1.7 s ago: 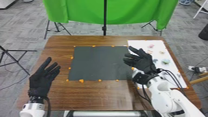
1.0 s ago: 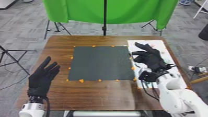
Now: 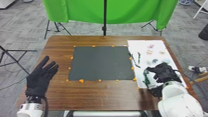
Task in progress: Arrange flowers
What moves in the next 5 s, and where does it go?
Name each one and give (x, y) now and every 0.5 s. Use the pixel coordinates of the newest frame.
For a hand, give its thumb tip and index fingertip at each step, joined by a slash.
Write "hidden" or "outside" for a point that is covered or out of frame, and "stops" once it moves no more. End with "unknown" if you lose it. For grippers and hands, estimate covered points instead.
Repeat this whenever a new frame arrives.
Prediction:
leafy green sprig: (146, 77) hidden hidden hidden (129, 69) (91, 63) (83, 70) stops
left robot hand: (47, 57)/(55, 62) (47, 57)/(54, 62) (46, 57)/(54, 63) (46, 57)/(53, 63) (43, 55)/(51, 61) (46, 51)/(53, 57) (47, 45)/(56, 52) (45, 49)/(52, 56) (42, 53)/(49, 59) (41, 55)/(48, 61) (41, 55)/(49, 61)
right robot hand: (147, 69)/(154, 75) (145, 71)/(151, 75) (143, 74)/(148, 74) (142, 77)/(145, 73) (129, 64)/(132, 60) (87, 57)/(90, 53) (80, 66)/(82, 62) (85, 61)/(88, 56) (91, 55)/(95, 50) (122, 55)/(129, 51) (171, 59)/(181, 55)

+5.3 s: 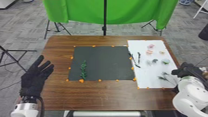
thin branching sprig with buds: (170, 79) (171, 78) (160, 72) (127, 69) (104, 70) (100, 71) stops
left robot hand: (42, 56)/(50, 62) (42, 56)/(50, 62) (41, 57)/(49, 62) (40, 57)/(48, 63) (40, 58)/(47, 63) (41, 57)/(49, 63) (43, 57)/(51, 63) (44, 57)/(51, 63) (43, 59)/(50, 65) (45, 59)/(52, 65) (45, 60)/(52, 65)
right robot hand: (172, 72)/(181, 70) (170, 77)/(175, 73) (159, 73)/(162, 69) (125, 68)/(128, 64) (102, 67)/(105, 64) (98, 69)/(100, 65) (96, 70)/(98, 67) (94, 69)/(98, 65) (110, 51)/(118, 46) (138, 54)/(145, 50) (134, 59)/(138, 56)

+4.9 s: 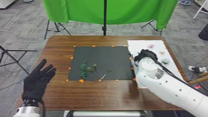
dark green forked stem: (135, 60) (135, 60) (134, 56) (131, 52) (119, 66) (117, 70) (115, 71) stops
right robot hand: (134, 59)/(139, 56) (131, 59)/(134, 56) (130, 57)/(134, 54) (128, 56)/(131, 52) (116, 68)/(119, 65) (113, 72)/(116, 68) (115, 71)/(118, 66) (131, 67)/(135, 63) (150, 64)/(155, 59) (148, 65)/(152, 61) (146, 65)/(149, 62)

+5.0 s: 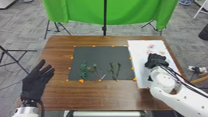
white flat-petalled flower: hidden (135, 60) (93, 57) (83, 66) (77, 71) stops
left robot hand: (44, 60)/(51, 66) (41, 60)/(48, 65) (39, 58)/(47, 63) (41, 53)/(49, 59) (41, 50)/(50, 56) (40, 53)/(48, 60) (38, 57)/(46, 63) (39, 58)/(47, 64) (41, 60)/(48, 65) (40, 60)/(48, 66) (39, 60)/(46, 65)
right robot hand: (146, 65)/(149, 62) (134, 61)/(136, 58) (94, 58)/(95, 54) (82, 66)/(82, 62) (75, 70)/(74, 65) (83, 63)/(84, 55) (120, 47)/(125, 43) (136, 55)/(140, 51) (151, 64)/(155, 60) (155, 65)/(158, 61) (139, 54)/(142, 51)

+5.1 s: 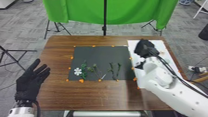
pale blue-green flower: (166, 61) (166, 61) (166, 61) (166, 61) (166, 61) (166, 61) hidden hidden hidden hidden (113, 51)
left robot hand: (38, 59)/(46, 65) (39, 56)/(46, 61) (41, 49)/(47, 54) (43, 46)/(48, 51) (44, 48)/(49, 53) (42, 56)/(49, 62) (42, 60)/(49, 66) stops
right robot hand: (135, 52)/(138, 49) (86, 56)/(88, 52) (83, 59)/(83, 55) (81, 61)/(81, 57) (81, 59)/(81, 53) (89, 49)/(93, 43) (137, 43)/(143, 38) (145, 49)/(150, 45) (153, 56)/(157, 52) (151, 59)/(155, 56) (112, 52)/(115, 48)

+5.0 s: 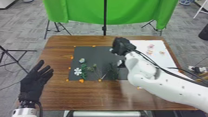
pale blue-green flower: (113, 51) hidden hidden hidden (90, 66) stops
peach-pink flower: (150, 52) (150, 52) (150, 52) (150, 52) (150, 52) (150, 52) (150, 52) hidden hidden (116, 56) (106, 60)
right robot hand: (112, 52)/(115, 48) (86, 60)/(86, 56) (88, 65)/(87, 61) (88, 66)/(87, 61) (90, 59)/(91, 53) (118, 53)/(121, 48) (147, 49)/(150, 46) (147, 54)/(150, 51) (141, 55)/(144, 52) (115, 57)/(117, 53) (106, 62)/(107, 58)

